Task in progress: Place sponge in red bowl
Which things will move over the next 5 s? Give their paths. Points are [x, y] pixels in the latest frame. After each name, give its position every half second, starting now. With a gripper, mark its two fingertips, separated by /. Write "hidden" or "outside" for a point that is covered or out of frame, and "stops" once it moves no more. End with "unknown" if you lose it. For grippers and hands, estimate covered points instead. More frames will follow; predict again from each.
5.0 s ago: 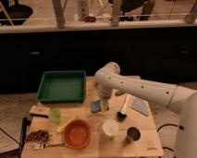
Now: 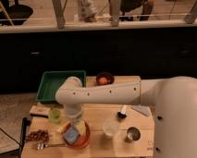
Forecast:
robot's right gripper: [76, 130]/[73, 127] [74, 130]/[72, 128] [74, 130]/[72, 128] [74, 130]/[71, 128] [73, 131]/[69, 128] [76, 135]/[66, 124] [79, 136]/[65, 122] [75, 132]/[69, 126] [75, 133]/[68, 127] [71, 131]/[69, 129] [70, 132]/[68, 130]

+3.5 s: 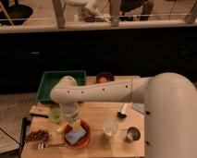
robot's right gripper: [75, 132]/[69, 126] [75, 133]/[68, 127] [71, 131]/[69, 129] stops

